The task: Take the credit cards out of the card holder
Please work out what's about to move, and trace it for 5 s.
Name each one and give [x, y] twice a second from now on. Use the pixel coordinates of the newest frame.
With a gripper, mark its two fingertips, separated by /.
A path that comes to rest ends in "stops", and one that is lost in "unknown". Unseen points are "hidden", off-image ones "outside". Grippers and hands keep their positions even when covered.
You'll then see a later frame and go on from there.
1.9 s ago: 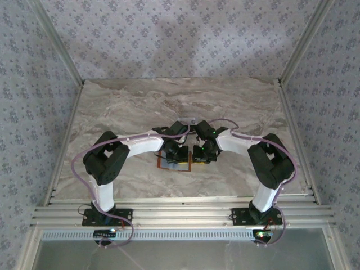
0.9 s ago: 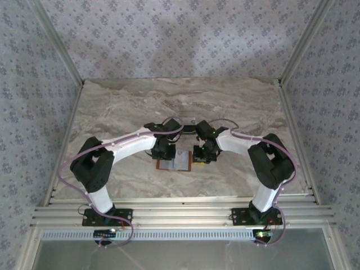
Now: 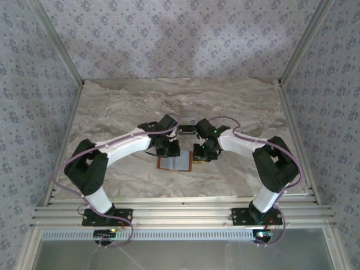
robot's left gripper: [175, 155]/[178, 155] [185, 159]/[187, 159] [179, 159]/[182, 158] [168, 157]/[175, 158] [161, 155]/[167, 156] [158, 152]/[162, 152] [171, 153]/[175, 152] [172, 156]/[175, 155] [172, 158]/[174, 158] [169, 159]/[171, 158] [169, 156]/[171, 155]
robot's right gripper: [196, 160]/[199, 160] [198, 160]/[202, 160] [198, 160]/[201, 160] [198, 160]/[201, 160] [198, 160]/[201, 160] [192, 158]/[197, 159] [186, 159]/[192, 160] stops

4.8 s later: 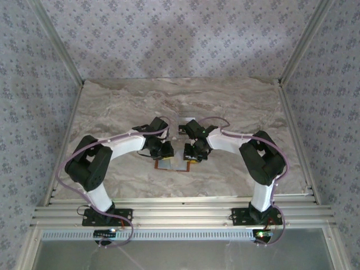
white patterned credit card: [177, 160] [177, 160] [176, 160] [175, 160] [175, 160] [175, 160] [174, 160] [174, 160] [174, 160] [172, 160] [169, 153]
robot's left gripper: [169, 157]/[172, 156] [169, 155]/[172, 154] [171, 155]/[174, 153] [170, 157]/[174, 155] [169, 155]/[173, 153] [169, 156]/[173, 154] [168, 157]/[172, 155] [168, 158]/[171, 156] [171, 157]/[172, 156] [170, 156]/[170, 156] [163, 152]/[164, 152]

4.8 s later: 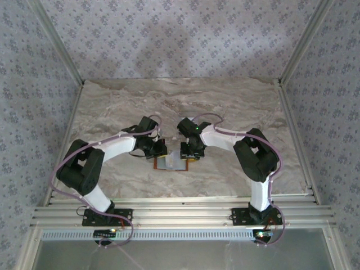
white patterned credit card: [170, 160] [167, 143] [168, 131] [175, 126] [182, 121] [186, 120] stops
robot's left gripper: [166, 154]/[166, 154] [162, 145]/[162, 145] [170, 121]/[170, 121] [182, 113]/[182, 113] [192, 113]/[192, 113] [189, 118]/[189, 118] [189, 122]/[189, 123] [190, 117]/[190, 121] [192, 113]/[192, 117] [185, 116]/[186, 119] [168, 120]/[170, 122]
robot's right gripper: [185, 158]/[191, 159] [186, 155]/[192, 155] [201, 144]/[207, 146] [209, 143]/[214, 145] [212, 145]/[217, 147] [212, 148]/[218, 150] [213, 149]/[218, 151] [213, 148]/[218, 150] [209, 148]/[215, 150] [200, 147]/[205, 148] [192, 154]/[197, 155]

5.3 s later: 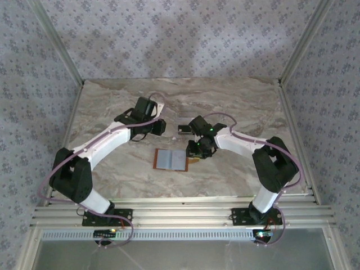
robot's left gripper: [161, 126]/[164, 126] [163, 134]/[167, 134] [173, 150]/[175, 149] [182, 156]/[183, 155] [184, 158]/[185, 158] [183, 161]/[184, 161] [176, 161]/[177, 161] [168, 161]/[173, 161] [163, 156]/[168, 157] [156, 155]/[161, 156] [162, 154]/[167, 153]

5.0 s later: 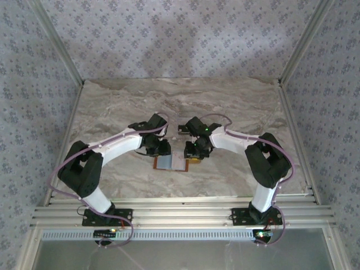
pale pink credit card: [178, 160] [177, 160] [177, 160] [176, 160] [174, 160] [173, 160] [173, 160] [173, 160] [173, 160] [171, 157] [166, 151]
robot's left gripper: [164, 154]/[168, 153] [169, 156]/[173, 155] [170, 157]/[173, 156] [169, 159]/[172, 158] [166, 159]/[168, 159] [166, 155]/[168, 155] [166, 157]/[169, 156] [166, 158]/[170, 157] [168, 158]/[171, 157] [167, 155]/[167, 154] [160, 152]/[160, 152]

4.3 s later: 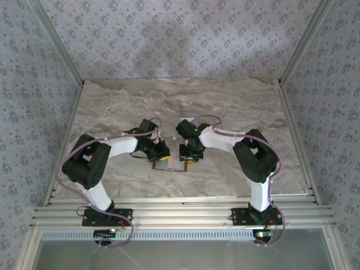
pale pink credit card: [173, 160] [168, 154] [163, 147] [173, 132] [181, 116] [183, 112] [184, 115] [185, 117] stops
robot's left gripper: [169, 157]/[170, 156] [162, 154]/[162, 154] [161, 143]/[161, 143] [174, 123]/[174, 123] [184, 113]/[184, 113] [187, 108]/[187, 108] [188, 110]/[188, 110] [190, 113]/[190, 113] [187, 113]/[187, 116] [188, 109]/[188, 113] [189, 109]/[189, 112]
robot's right gripper: [184, 161]/[188, 161] [184, 160]/[189, 161] [186, 152]/[192, 153] [202, 148]/[208, 149] [206, 148]/[212, 150] [210, 147]/[216, 149] [212, 149]/[217, 151] stops

